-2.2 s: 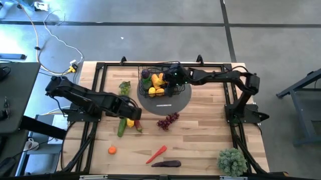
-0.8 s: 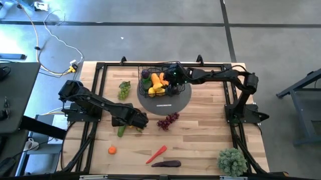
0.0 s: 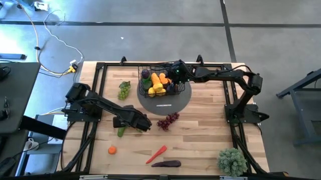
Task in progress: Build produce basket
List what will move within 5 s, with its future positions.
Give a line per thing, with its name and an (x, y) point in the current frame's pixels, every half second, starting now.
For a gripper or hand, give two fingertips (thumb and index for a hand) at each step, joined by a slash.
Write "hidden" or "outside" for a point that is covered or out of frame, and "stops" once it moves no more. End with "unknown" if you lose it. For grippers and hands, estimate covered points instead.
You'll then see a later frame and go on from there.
yellow pear: hidden hidden (130, 122) hidden hidden hidden hidden hidden (145, 81) (147, 79) (149, 83)
robot's left gripper: (127, 122)/(135, 121) (127, 122)/(135, 121) (126, 119)/(134, 119) (126, 121)/(134, 121) (125, 122)/(133, 121) (125, 122)/(132, 122) (130, 119)/(136, 121) (132, 100)/(137, 102) (138, 84)/(142, 87) (143, 77)/(147, 81) (146, 82)/(150, 86)
robot's right gripper: (163, 85)/(165, 78) (164, 86)/(166, 79) (165, 86)/(167, 80) (165, 86)/(167, 80) (165, 87)/(167, 80) (166, 87)/(168, 81) (168, 83)/(171, 77) (169, 82)/(173, 77) (168, 81)/(173, 77) (174, 79)/(181, 76) (178, 75)/(184, 72)

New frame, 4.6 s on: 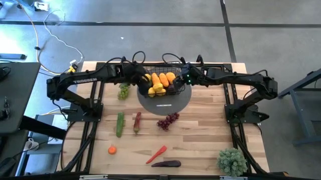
yellow pear: (147, 78) (149, 84) (150, 88) (149, 90) stops
robot's left gripper: (144, 78)/(147, 82) (146, 83)/(150, 87) (145, 82)/(150, 87) (144, 82)/(148, 87) (140, 94)/(143, 101) (138, 107)/(141, 114) (135, 117)/(139, 124) (133, 122)/(137, 129) stops
robot's right gripper: (175, 79)/(181, 75) (178, 74)/(185, 71) (178, 75)/(184, 72) (173, 85)/(178, 81) (170, 104)/(175, 99) (172, 120)/(176, 114) (177, 137)/(179, 129) (177, 154)/(176, 144) (176, 164)/(174, 153) (174, 169)/(172, 159) (175, 170)/(174, 160)

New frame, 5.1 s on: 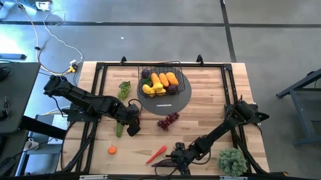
long purple eggplant: (168, 164) (168, 164) (169, 161) (169, 155) (164, 129) (164, 99) (165, 81) (167, 75) (168, 76) (168, 73) (168, 73)
robot's left gripper: (133, 121)/(137, 128) (133, 121)/(137, 128) (134, 119)/(138, 126) (134, 108)/(138, 115) (133, 100)/(137, 107) (133, 95)/(137, 102) (131, 86)/(137, 92) (129, 80)/(135, 85) (129, 79)/(135, 84) (130, 82)/(136, 87) (127, 89)/(133, 93)
robot's right gripper: (175, 169)/(174, 160) (175, 167)/(175, 163) (177, 164)/(177, 160) (177, 160)/(177, 156) (168, 135)/(170, 132) (166, 104)/(169, 101) (169, 84)/(171, 81) (173, 77)/(174, 74) (173, 79)/(174, 75) (174, 78)/(176, 72) (173, 77)/(176, 70)

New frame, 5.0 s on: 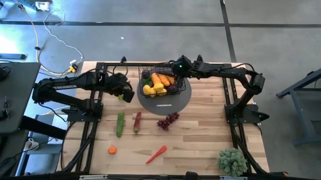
green cucumber: (120, 125) (120, 125) (120, 125) (120, 125) (120, 125) (120, 125) (120, 125) (122, 120) (124, 106) (124, 89) (128, 73)
robot's left gripper: (126, 90)/(132, 94) (123, 102)/(129, 106) (119, 111)/(127, 114) (116, 117)/(125, 119) (116, 124)/(125, 125) (116, 125)/(124, 126) (119, 126)/(123, 126) (122, 122)/(125, 123) (126, 109)/(129, 110) (126, 91)/(129, 92) (129, 74)/(132, 75)
robot's right gripper: (173, 77)/(176, 70) (172, 82)/(175, 75) (174, 90)/(177, 83) (176, 95)/(179, 88) (178, 96)/(181, 89) (178, 96)/(181, 89) (178, 96)/(181, 89) (176, 95)/(180, 88) (172, 90)/(176, 84) (168, 79)/(173, 74) (168, 70)/(174, 66)

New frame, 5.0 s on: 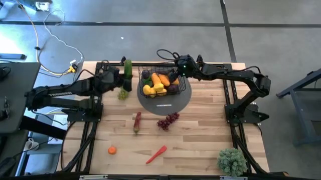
green cucumber: (128, 73) (132, 63) (138, 60) (147, 63) (153, 67) (155, 71) (158, 74) (160, 76) (162, 78) stops
human hand: outside outside outside (124, 175)/(123, 172) (127, 174)/(125, 171) (131, 173)/(128, 168) (134, 171)/(131, 166) (128, 174)/(127, 170) (122, 177)/(123, 174) outside outside
robot's left gripper: (129, 74)/(132, 75) (132, 61)/(134, 63) (141, 59)/(143, 62) (151, 60)/(153, 64) (158, 68)/(159, 72) (160, 72)/(161, 77) (159, 71)/(160, 77) (161, 67)/(162, 73) (154, 64)/(157, 70) (144, 74)/(147, 81) (137, 92)/(139, 98)
robot's right gripper: (168, 70)/(174, 66) (168, 67)/(174, 63) (168, 67)/(174, 64) (172, 63)/(179, 61) (174, 64)/(181, 62) (174, 65)/(181, 63) (174, 66)/(181, 64) (174, 67)/(181, 65) (171, 73)/(176, 70) (164, 88)/(168, 83) (157, 110)/(160, 103)

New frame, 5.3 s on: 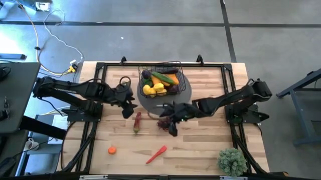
bright red chili pepper: (157, 154) (157, 154) (157, 154) (157, 154) (157, 154) (157, 154) (156, 152) (157, 141) (160, 119) (166, 93) (171, 69)
robot's left gripper: (135, 99)/(137, 105) (132, 105)/(135, 111) (126, 106)/(130, 110) (126, 107)/(130, 111) (125, 107)/(130, 112) (125, 107)/(129, 111) (124, 107)/(128, 112) (125, 100)/(129, 105) (125, 93)/(129, 98) (123, 88)/(129, 92) (123, 88)/(128, 91)
robot's right gripper: (159, 125)/(159, 117) (160, 141)/(158, 132) (162, 148)/(159, 140) (164, 153)/(159, 145) (163, 156)/(158, 149) (163, 155)/(159, 148) (162, 152)/(161, 150) (161, 143)/(161, 141) (160, 123)/(161, 121) (169, 85)/(170, 84) (175, 74)/(176, 72)

